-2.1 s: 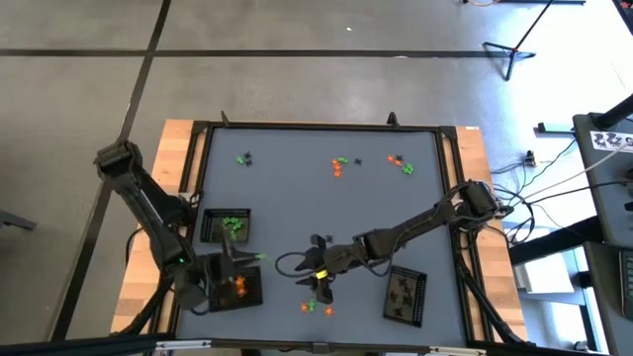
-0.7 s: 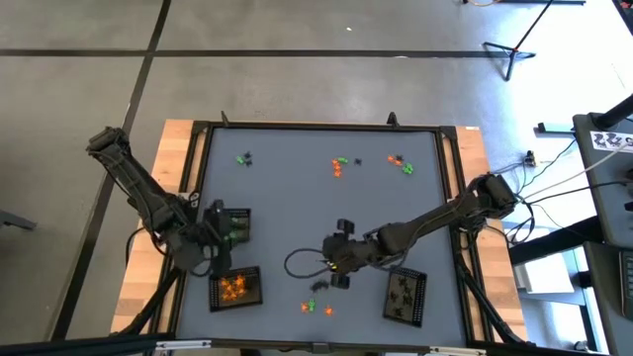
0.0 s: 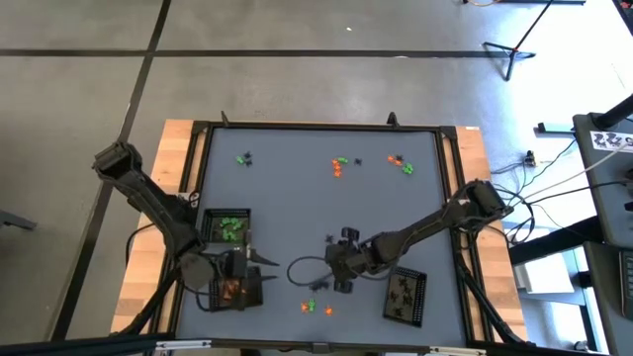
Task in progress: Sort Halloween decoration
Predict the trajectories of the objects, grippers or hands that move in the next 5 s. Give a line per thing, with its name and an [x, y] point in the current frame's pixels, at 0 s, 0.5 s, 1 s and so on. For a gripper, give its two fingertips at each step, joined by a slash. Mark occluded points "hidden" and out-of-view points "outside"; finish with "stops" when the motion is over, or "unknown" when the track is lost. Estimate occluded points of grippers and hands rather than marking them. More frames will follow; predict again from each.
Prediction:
black toy spider: [329, 238] hidden hidden hidden hidden hidden hidden hidden [404, 293] stops
robot's right gripper: [329, 265]/[331, 254] [328, 243]/[332, 233] [330, 240]/[332, 233] [331, 241]/[332, 240] [340, 257]/[340, 257] [382, 282]/[382, 282] [399, 297]/[400, 292] [360, 289]/[362, 276] [330, 290]/[329, 278] [327, 287]/[327, 276] [328, 278]/[328, 278]

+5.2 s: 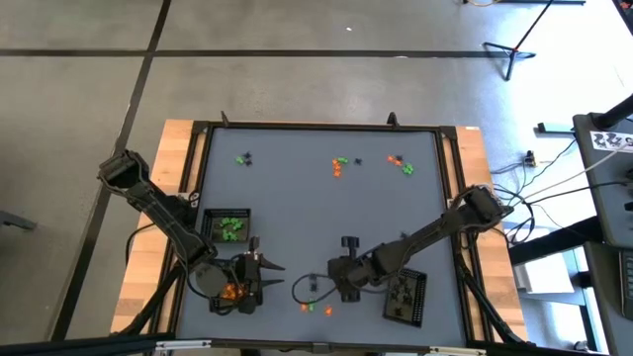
robot's left gripper: [285, 271]/[284, 281] [283, 273]/[282, 283] [286, 269]/[285, 279] [285, 270]/[285, 279] [295, 262]/[293, 272] [308, 246]/[307, 255] [317, 225]/[316, 234] [319, 218]/[318, 226] [318, 223]/[317, 232] [317, 231]/[315, 240] [316, 232]/[315, 241]
robot's right gripper: [336, 270]/[336, 270] [382, 288]/[382, 288] [408, 300]/[409, 297] [401, 276]/[404, 263] [402, 246]/[406, 236] [411, 241]/[414, 233] [406, 241]/[410, 232] [408, 232]/[408, 231] [403, 233]/[403, 232] [406, 289]/[406, 288] [406, 296]/[407, 284]

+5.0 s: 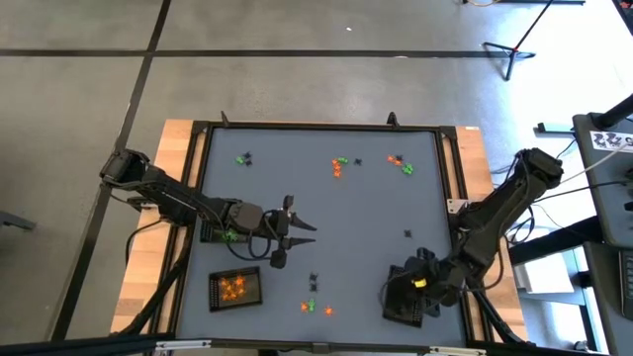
orange toy spider: [337, 174] [337, 174] [337, 174] [337, 174] hidden hidden [335, 175] [339, 201] [341, 219] stops
robot's left gripper: [316, 232]/[315, 241] [316, 232]/[315, 241] [316, 232]/[315, 241] [306, 209]/[307, 217] [303, 195]/[304, 202] [292, 207]/[292, 212] [292, 213]/[292, 218] [291, 213]/[291, 219] stops
robot's right gripper: [406, 296]/[407, 284] [385, 229]/[390, 218] [363, 175]/[368, 167] [334, 173]/[338, 163] [331, 172]/[336, 163] [335, 174]/[341, 167] [338, 176]/[341, 173] [332, 181]/[332, 180] [332, 202]/[332, 201] [339, 214]/[340, 209] [341, 223]/[342, 217]

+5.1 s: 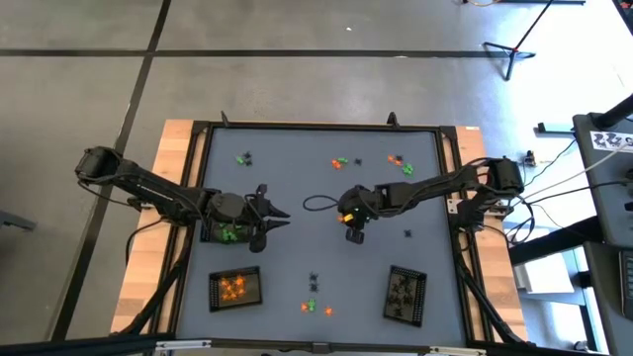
orange toy spider: [341, 219] [341, 219] [341, 219] [341, 219] [338, 219] [337, 216] [326, 210] [315, 202] [309, 194] [307, 189] [301, 186]
robot's left gripper: [290, 218]/[290, 223] [290, 218]/[290, 223] [290, 218]/[290, 223] [290, 218]/[290, 223] [290, 219]/[290, 224] [290, 219]/[290, 224] [290, 214]/[290, 219] [290, 198]/[292, 204] [291, 187]/[296, 195] stops
robot's right gripper: [342, 222]/[343, 217] [341, 223]/[342, 217] [343, 225]/[346, 214] [345, 221]/[346, 217] [344, 221]/[345, 217] [343, 212]/[343, 212] [327, 208]/[327, 208] [317, 200]/[317, 200] [311, 192]/[311, 192] [311, 187]/[311, 187] [304, 183]/[304, 183]

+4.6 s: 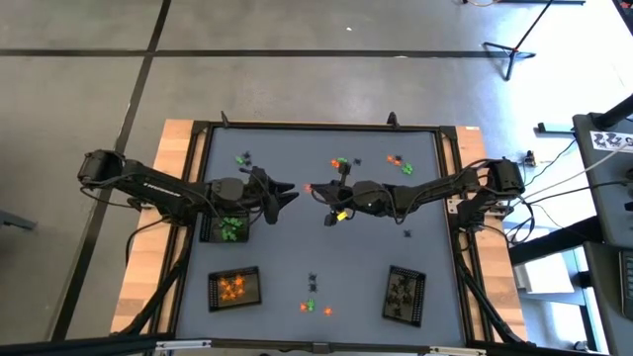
orange toy spider: [307, 188] [300, 186] [296, 187] [294, 187] hidden hidden [235, 284] stops
robot's left gripper: [295, 187]/[298, 194] [295, 185]/[298, 193] [291, 182]/[296, 189] [293, 185]/[295, 188] [291, 197]/[291, 197] [256, 251]/[256, 251] [238, 283]/[237, 288] [243, 237]/[244, 246] [238, 170]/[242, 178] [238, 156]/[243, 163] [236, 158]/[242, 164]
robot's right gripper: [311, 185]/[311, 185] [304, 183]/[304, 183] [297, 188]/[297, 188] [297, 189]/[297, 189] [301, 193]/[303, 185] [304, 197]/[307, 184] stops

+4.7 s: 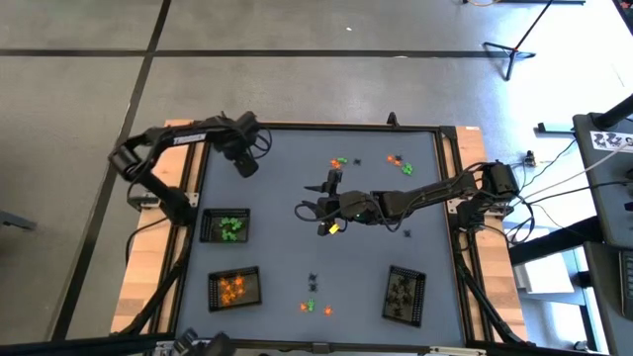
robot's left gripper: [237, 157]/[243, 164] [236, 158]/[242, 164] [241, 162]/[241, 162] [245, 160]/[245, 160] [246, 151]/[251, 158] [245, 157]/[246, 158] [240, 181]/[240, 181] [236, 218]/[236, 218] [230, 213]/[233, 223] [254, 201]/[254, 212] [261, 198]/[262, 209]
robot's right gripper: [303, 200]/[305, 187] [303, 201]/[305, 188] [303, 201]/[305, 188] [303, 201]/[305, 188] [303, 201]/[305, 188] [304, 201]/[306, 188] [304, 200]/[306, 187] [304, 199]/[306, 186] [307, 203]/[308, 190] [314, 195]/[315, 183] [324, 187]/[327, 177]

